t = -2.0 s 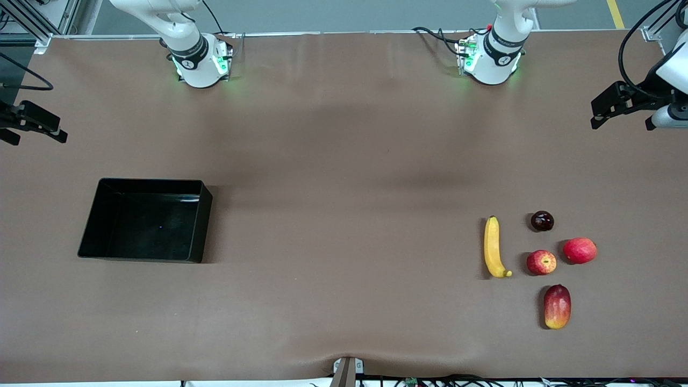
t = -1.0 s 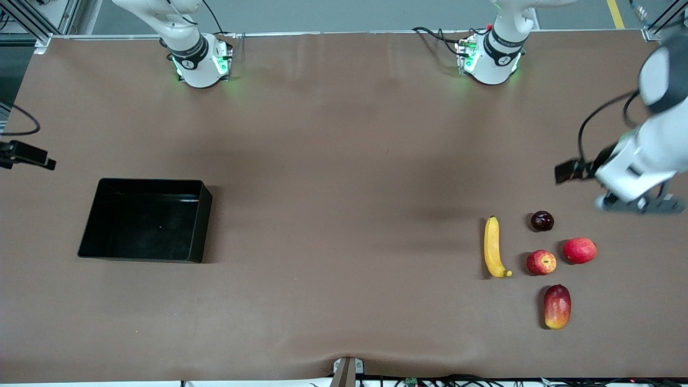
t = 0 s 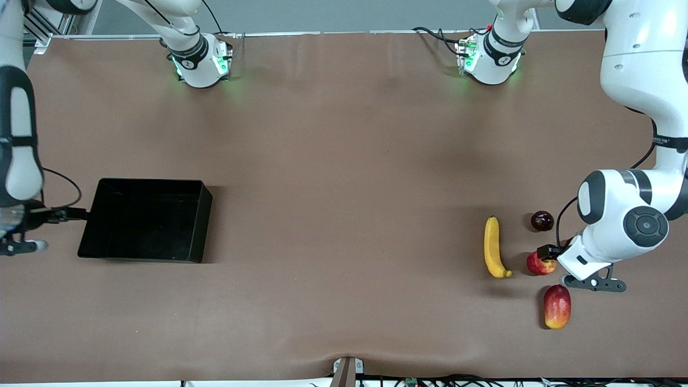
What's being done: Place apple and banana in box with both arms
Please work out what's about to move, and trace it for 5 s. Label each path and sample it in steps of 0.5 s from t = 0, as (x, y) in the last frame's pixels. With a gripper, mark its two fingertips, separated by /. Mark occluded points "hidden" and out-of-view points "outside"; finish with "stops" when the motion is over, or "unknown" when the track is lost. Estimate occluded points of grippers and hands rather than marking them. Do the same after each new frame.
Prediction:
black box: (145, 220) (147, 216) (148, 211) (153, 205) (217, 210) (301, 213) (350, 220) (361, 223) stops
red-yellow apple: (541, 262) (541, 262) (541, 262) (547, 262) (567, 242) (536, 216) (472, 193) hidden hidden hidden hidden
robot's left gripper: (544, 259)/(579, 262) (531, 266)/(563, 268) (526, 268)/(553, 270) (537, 271)/(559, 273) (559, 250)/(586, 253) (522, 225)/(549, 226) (455, 202)/(480, 201) (401, 195)/(425, 195) (385, 214)/(406, 215) (373, 210)/(393, 212) (373, 211)/(397, 213)
robot's right gripper: (57, 217)/(87, 214) (85, 222)/(107, 220) (99, 220)/(101, 220) (102, 218)/(104, 218) (163, 222)/(164, 222) (246, 225)/(248, 224) (304, 221)/(306, 221) (300, 228)/(312, 229) (217, 232)/(249, 237) (95, 235)/(129, 239) outside/(34, 206)

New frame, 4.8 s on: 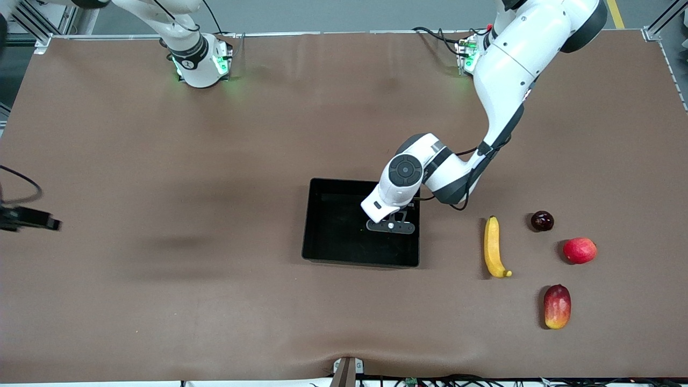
yellow banana: (495, 248) (495, 248) (495, 248) (495, 248) (493, 248) (492, 249) (475, 242) (419, 228) (367, 219) (346, 215) (341, 216)
robot's left gripper: (375, 211)/(395, 213) (382, 220)/(412, 221) (447, 235)/(482, 236) (474, 247)/(505, 248) (477, 250)/(503, 251) (484, 251)/(497, 252) (472, 244)/(486, 247) (411, 228)/(426, 232) (356, 217)/(369, 221) (337, 218)/(349, 221) (334, 221)/(346, 223)
robot's right gripper: (18, 226)/(57, 225) outside/(16, 160) outside/(32, 133) outside/(41, 133) outside/(47, 135) stops

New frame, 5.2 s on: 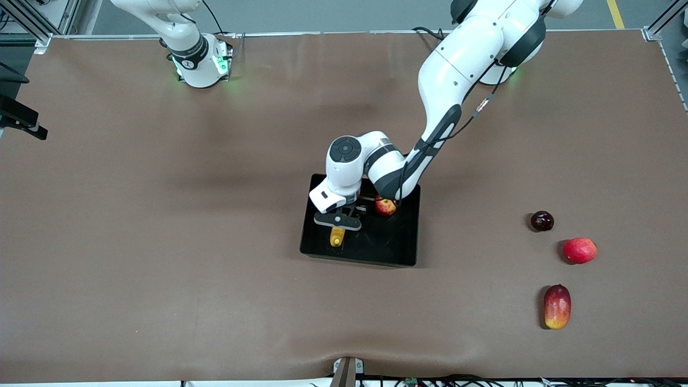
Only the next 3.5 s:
robot's left gripper: (332, 220)/(350, 223) (343, 224)/(376, 224) (426, 230)/(465, 223) (514, 207)/(560, 202) (561, 177)/(612, 176) (577, 153)/(626, 154) (577, 141)/(626, 141) (566, 142)/(613, 143)

